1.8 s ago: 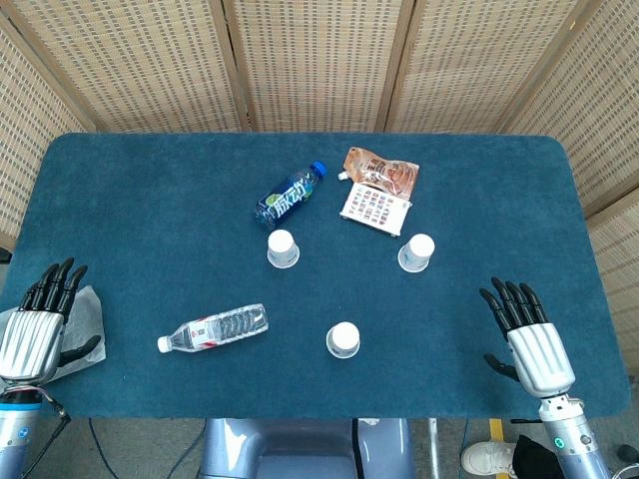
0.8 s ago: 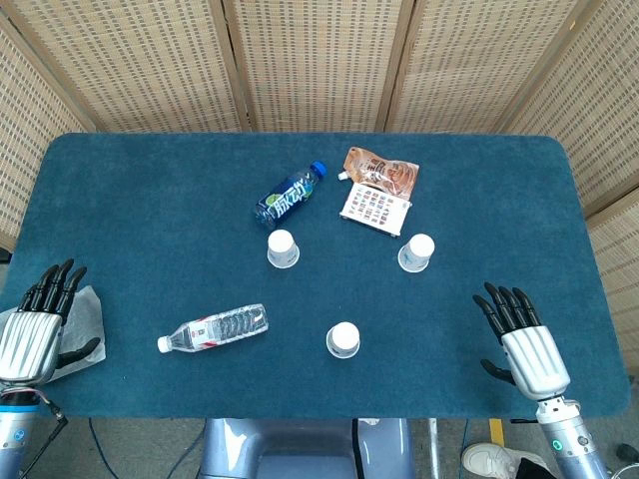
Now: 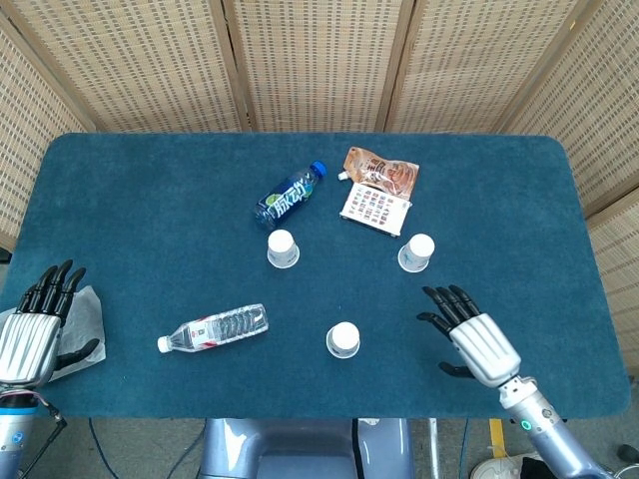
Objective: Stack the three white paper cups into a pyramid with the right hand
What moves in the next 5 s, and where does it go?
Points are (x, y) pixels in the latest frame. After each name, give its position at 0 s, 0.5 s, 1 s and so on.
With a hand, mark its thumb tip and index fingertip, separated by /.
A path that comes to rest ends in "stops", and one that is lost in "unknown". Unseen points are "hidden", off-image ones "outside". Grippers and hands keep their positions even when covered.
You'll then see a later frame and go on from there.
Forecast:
white paper cup: (343, 340) (343, 340) (343, 340) (343, 340) (343, 341) (344, 341) (348, 318) (352, 292) (361, 264) (373, 250) (382, 250)
right robot hand: (440, 364)/(418, 316) (391, 365)/(367, 319) (367, 365)/(341, 321) (349, 361)/(322, 319) (345, 357)/(323, 322) (347, 357)/(333, 332) (351, 334)/(339, 309) (355, 308)/(345, 282) (361, 279)/(353, 252) (372, 263)/(366, 237) (381, 263)/(375, 238)

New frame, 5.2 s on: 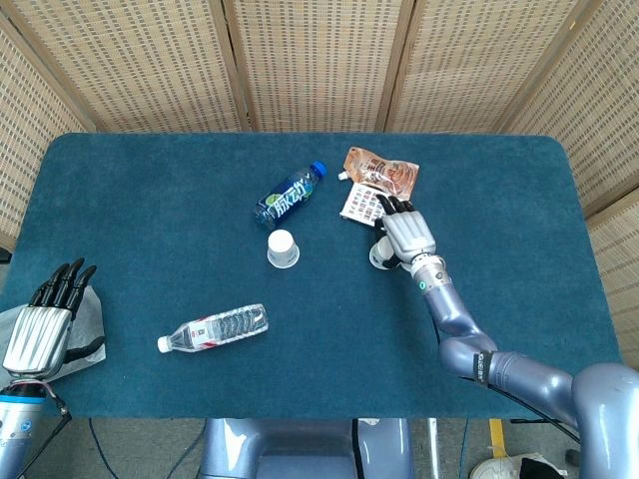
white paper cup: (283, 249) (283, 249) (283, 249) (283, 249) (283, 249) (283, 249) (283, 249) (283, 259) (294, 249) (333, 236) (389, 236)
left robot hand: (104, 338)/(95, 267) (104, 338)/(96, 267) (104, 339)/(94, 267) (104, 336)/(95, 264) (109, 337)/(104, 266) (109, 337)/(104, 266) (108, 337)/(102, 266) (111, 340)/(107, 269) (111, 340)/(107, 269) (113, 342)/(110, 271) (119, 347)/(120, 276)
right robot hand: (384, 264)/(378, 239) (383, 269)/(370, 226) (379, 274)/(364, 228) (343, 268)/(324, 220) (312, 263)/(290, 218) (297, 263)/(275, 222) (297, 262)/(277, 224) (296, 268)/(282, 242) (307, 259)/(294, 232) (345, 249)/(336, 219) (399, 250)/(393, 217)

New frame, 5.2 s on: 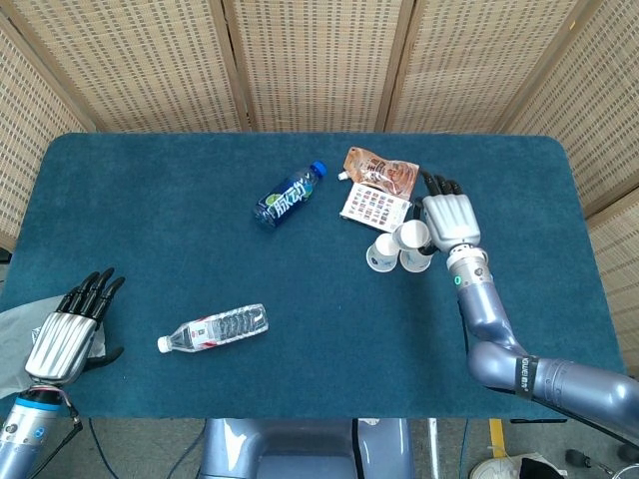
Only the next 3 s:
left robot hand: (122, 348)/(124, 278) (122, 347)/(122, 277) (122, 346)/(122, 277) (121, 347)/(122, 278) (120, 346)/(119, 277) (116, 344)/(114, 275) (114, 342)/(111, 273)
right robot hand: (420, 250)/(416, 217) (414, 251)/(412, 219) (416, 250)/(412, 217) (419, 252)/(414, 211) (436, 255)/(430, 202) (471, 275)/(467, 211) (492, 303)/(490, 235)

